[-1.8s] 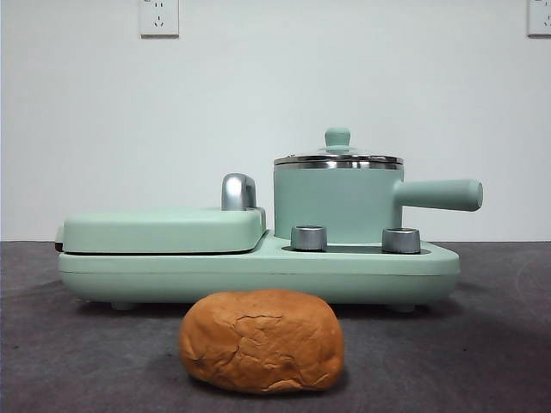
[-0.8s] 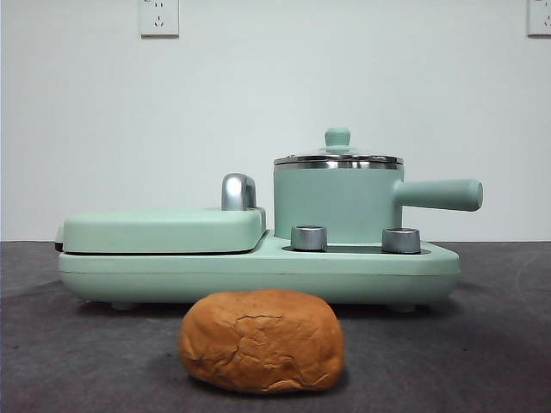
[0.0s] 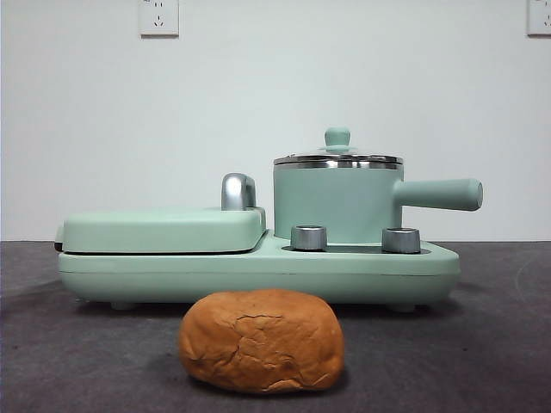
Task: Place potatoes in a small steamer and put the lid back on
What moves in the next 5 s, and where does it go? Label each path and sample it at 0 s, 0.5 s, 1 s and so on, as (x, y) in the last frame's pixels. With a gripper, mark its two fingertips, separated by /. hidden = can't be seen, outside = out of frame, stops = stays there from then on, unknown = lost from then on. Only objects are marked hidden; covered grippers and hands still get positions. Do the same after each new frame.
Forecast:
left gripper: outside outside (40, 34)/(42, 27) (77, 63)/(81, 56) (118, 85)/(123, 78) (126, 88)/(139, 79) (149, 57)/(168, 43) (207, 61)/(228, 47) (261, 91)/(288, 80) (300, 116)/(333, 106) (316, 130)/(349, 121)
right gripper: outside outside outside (474, 127)/(480, 132) (472, 149)/(478, 155) (457, 151)/(464, 158) (451, 127)/(473, 134) (453, 103)/(485, 114) (453, 96)/(486, 109) stops

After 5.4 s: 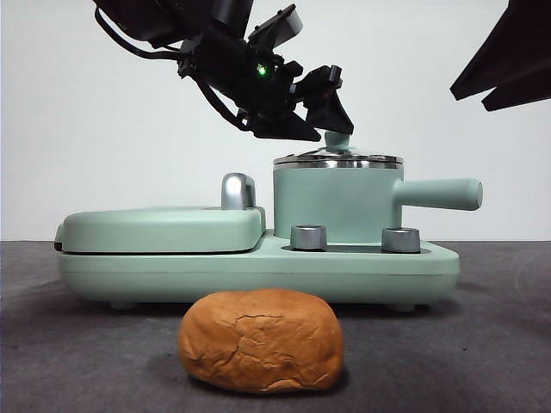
brown potato: (261, 342) (261, 342) (261, 342) (261, 342) (261, 342) (261, 342) (261, 342) (261, 342) (261, 342) (263, 335) (352, 244)
glass lid with green knob: (338, 152) (338, 152) (338, 152) (338, 152) (336, 137) (307, 80) (249, 37) (201, 25) (177, 24) (173, 25) (171, 26)
left gripper: (320, 139)/(352, 132) (328, 139)/(358, 131) (331, 144)/(358, 137) (340, 146)/(352, 141) (339, 129)/(350, 125) (309, 61)/(321, 57) (280, 20)/(292, 15) outside outside outside outside
right gripper: (453, 96)/(486, 109) (453, 96)/(486, 109) (453, 96)/(486, 109) (453, 96)/(486, 109) (453, 96)/(486, 109) (454, 98)/(486, 112) (430, 111)/(458, 124) (363, 180)/(382, 189) (296, 293)/(312, 290) (281, 354)/(303, 333) (368, 247)/(399, 237)

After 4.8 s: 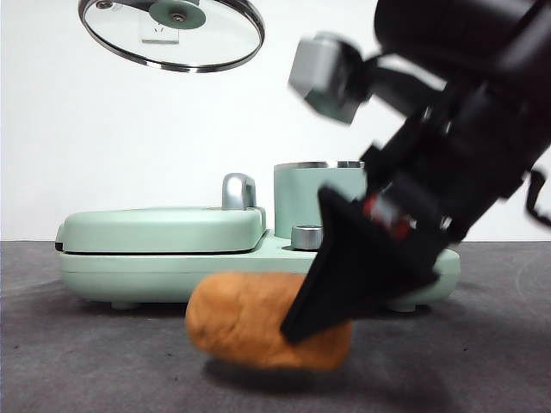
brown potato: (269, 321) (452, 151) (426, 42) (352, 132) (338, 171) hidden hidden hidden hidden hidden hidden
glass lid with green knob: (171, 26) (171, 27) (171, 27) (169, 28) (169, 36) (169, 36) (171, 32) (213, 51) (290, 86) (332, 120) (340, 142)
left gripper: outside outside outside outside (181, 12)/(194, 6) (181, 12)/(194, 6) (183, 8)/(196, 3) (220, 27)/(232, 21) (295, 68)/(307, 63) (336, 109)/(346, 104) (344, 134)/(355, 129)
right gripper: (286, 337)/(307, 318) (465, 137)/(507, 138) (430, 32)/(463, 32) (352, 133)/(379, 126) (340, 171)/(362, 168) (338, 182)/(360, 179) (382, 116)/(417, 122) (466, 78)/(510, 87) (527, 71)/(549, 81) (540, 73)/(549, 83) (542, 74)/(549, 84)

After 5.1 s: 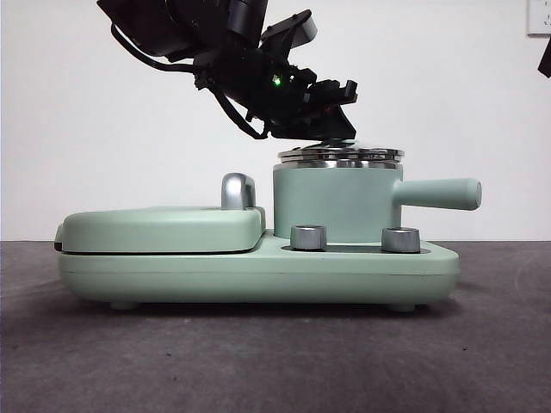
left gripper: (344, 140)/(356, 135) (343, 144)/(355, 139) (343, 144)/(355, 139) (341, 145)/(353, 141) (337, 142)/(352, 139) (319, 115)/(342, 105) (257, 101)/(285, 79) (190, 114)/(211, 95) (129, 128)/(139, 119) outside outside
right gripper: (542, 74)/(549, 84) (542, 74)/(549, 84) (542, 74)/(549, 84) (542, 74)/(549, 84) (542, 74)/(549, 84) (543, 74)/(549, 84) (539, 72)/(549, 82) (530, 76)/(544, 86) (519, 85)/(534, 93) (516, 83)/(531, 91) (517, 82)/(531, 90)

